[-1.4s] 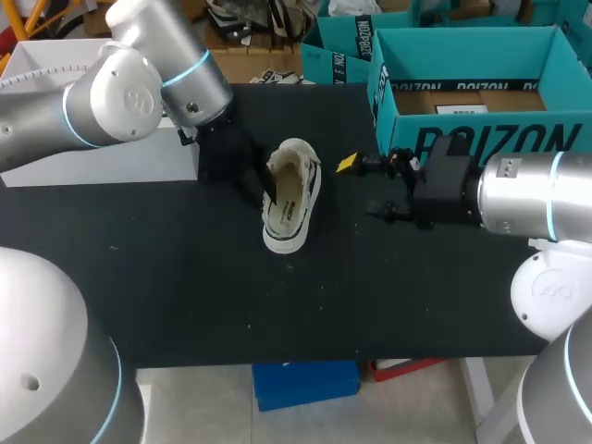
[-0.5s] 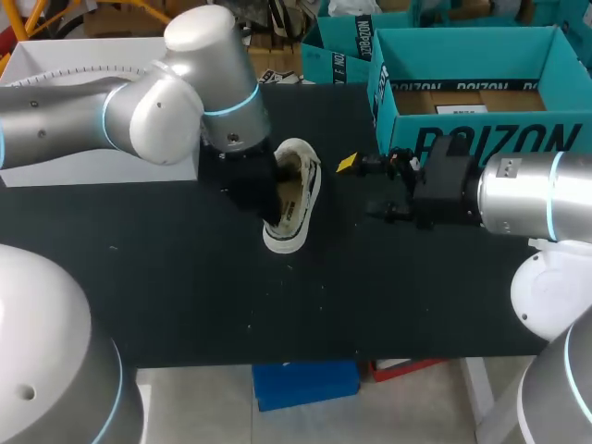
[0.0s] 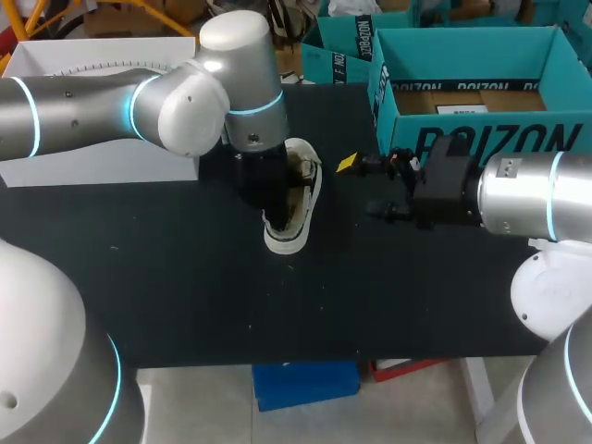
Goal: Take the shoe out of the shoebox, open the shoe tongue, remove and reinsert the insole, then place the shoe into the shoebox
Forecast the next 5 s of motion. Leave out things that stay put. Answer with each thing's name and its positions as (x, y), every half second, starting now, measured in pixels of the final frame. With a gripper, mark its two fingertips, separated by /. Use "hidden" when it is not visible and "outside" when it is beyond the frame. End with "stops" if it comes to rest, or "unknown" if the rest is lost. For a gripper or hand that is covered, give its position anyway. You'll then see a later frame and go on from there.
robot's left gripper: (284, 229)/(284, 229) (291, 227)/(291, 227) (273, 201)/(273, 201) (252, 177)/(252, 177) (258, 148)/(258, 148) (285, 141)/(285, 141) (289, 162)/(289, 162) (287, 176)/(287, 176) (278, 161)/(278, 161) (259, 151)/(246, 163) (252, 139)/(222, 154)

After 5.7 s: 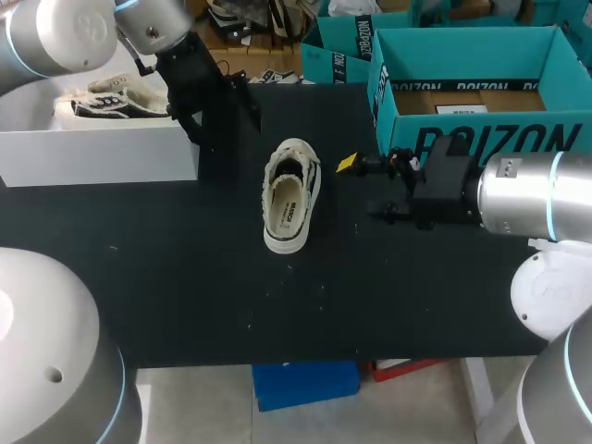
robot's left gripper: (260, 129)/(218, 148) (260, 129)/(218, 148) (260, 129)/(218, 148) (260, 129)/(218, 148) (260, 129)/(218, 148) (260, 126)/(219, 148) (236, 107)/(197, 140) (184, 156)/(158, 196) (170, 168)/(157, 214) (161, 162)/(156, 211) (160, 163)/(157, 213)
robot's right gripper: (340, 169)/(362, 205) (340, 169)/(362, 205) (340, 169)/(362, 205) (340, 169)/(362, 205) (340, 169)/(362, 205) (340, 169)/(362, 205) (340, 169)/(362, 205) (340, 169)/(362, 205) (340, 169)/(362, 205) (340, 169)/(362, 205) (327, 167)/(356, 197)

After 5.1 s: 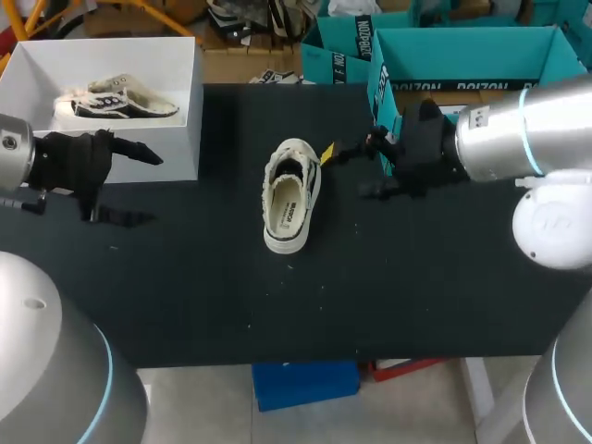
black and white canvas sneaker: (291, 195) (291, 195) (291, 195) (291, 195) (291, 195) (291, 195) (291, 195) (291, 195) (293, 193) (294, 191) (299, 183)
robot's right gripper: (323, 162)/(354, 190) (302, 155)/(344, 170) (299, 160)/(347, 162) (289, 166)/(337, 162) (298, 175)/(325, 173) (305, 175)/(326, 173) (300, 182)/(321, 181) (304, 196)/(325, 195) (311, 200)/(313, 199) (311, 199)/(312, 199) (320, 177)/(320, 177)

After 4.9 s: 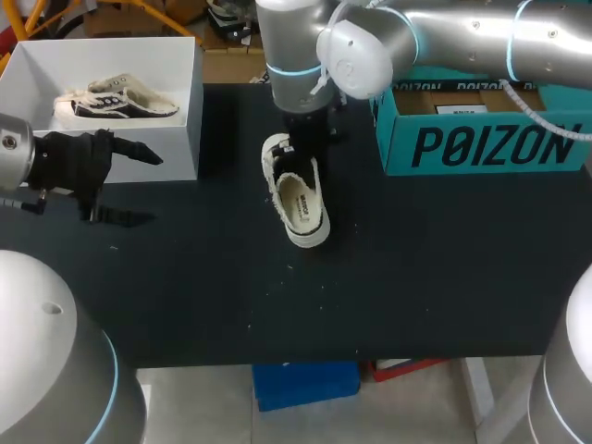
black and white canvas sneaker: (295, 190) (315, 154) (335, 119) (363, 112) (423, 87) (465, 75) (474, 80) (474, 93) (472, 105) (471, 111) (469, 120)
robot's right gripper: (315, 187)/(315, 187) (349, 130)/(350, 130) (354, 102)/(354, 101) (370, 97)/(371, 96) (431, 68)/(431, 67) (475, 54)/(475, 54) (482, 66)/(482, 65) (480, 84)/(480, 83) (476, 106)/(476, 106) (479, 110)/(479, 110) (473, 119)/(472, 114)

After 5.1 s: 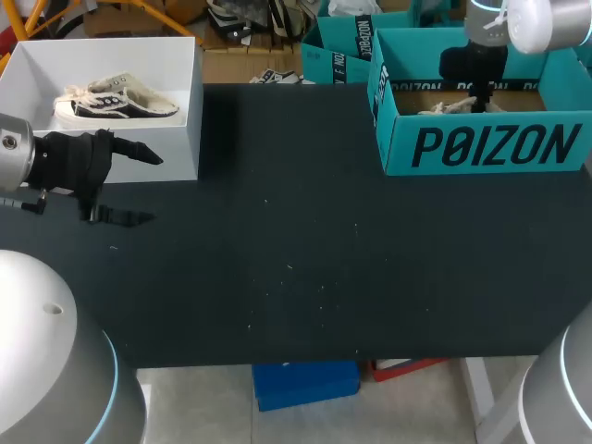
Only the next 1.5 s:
robot's right gripper: (473, 121)/(472, 112) (483, 100)/(482, 91) (473, 78)/(473, 70) (433, 115)/(436, 105)

